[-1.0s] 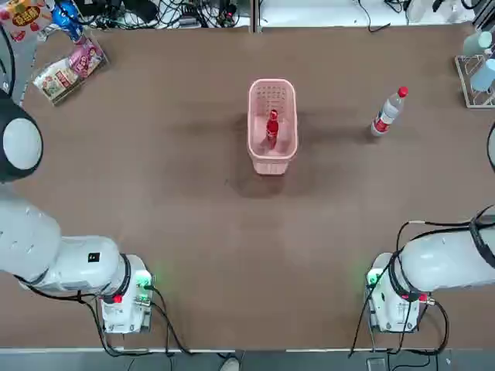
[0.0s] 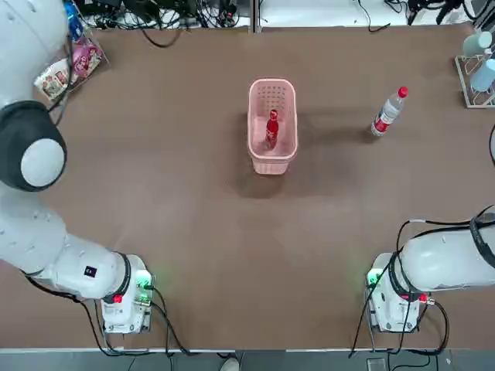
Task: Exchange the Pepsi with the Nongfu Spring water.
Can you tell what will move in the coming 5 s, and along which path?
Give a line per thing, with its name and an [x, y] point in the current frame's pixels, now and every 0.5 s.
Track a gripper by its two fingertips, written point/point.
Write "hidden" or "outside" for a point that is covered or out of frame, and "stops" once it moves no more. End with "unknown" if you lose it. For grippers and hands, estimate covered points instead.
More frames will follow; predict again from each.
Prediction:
small red cola bottle: [272, 129] [272, 129] [272, 129] [272, 129] [272, 129] [273, 128] [272, 119] [257, 87] [211, 67] [171, 73] [143, 70]
clear water bottle with red cap: [388, 113] [388, 113] [388, 113] [388, 113] [388, 113] [388, 113] [388, 113] [388, 113] [385, 111] [370, 86] [321, 75]
left gripper: outside [228, 83]/[256, 80] [255, 118]/[280, 117] [261, 120]/[282, 119] [266, 119]/[281, 119] [268, 116]/[280, 116] [268, 106]/[279, 106] [251, 71]/[263, 70] [203, 45]/[217, 43] [161, 52]/[173, 49] [131, 53]/[142, 49]
right gripper: [410, 22]/[439, 23] [407, 53]/[432, 52] [392, 82]/[415, 80] [391, 90]/[413, 89] [391, 95]/[411, 93] [393, 97]/[408, 95] [397, 97]/[408, 96] [399, 97]/[410, 96] [394, 92]/[404, 91] [377, 63]/[389, 62] [325, 46]/[339, 46]

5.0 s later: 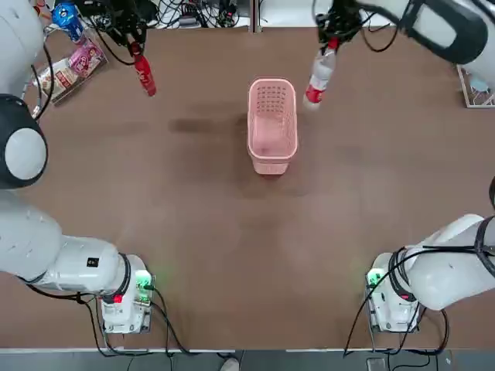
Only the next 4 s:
small red cola bottle: [143, 70] [148, 95] [148, 103] [150, 110] stops
clear water bottle with red cap: [321, 75] [275, 104] [269, 122] [268, 126] stops
left gripper: [131, 53]/[142, 49] [136, 80]/[147, 77] [136, 89]/[146, 85] [138, 95]/[148, 92] [132, 94]/[151, 93] [117, 71]/[142, 68] [85, 25]/[110, 23] outside outside
right gripper: [325, 46]/[339, 46] [273, 83]/[286, 82] [263, 104]/[277, 104] [262, 109]/[276, 109] [259, 109]/[280, 109] [265, 97]/[291, 97] [303, 42]/[329, 42] [351, 22]/[376, 19] outside

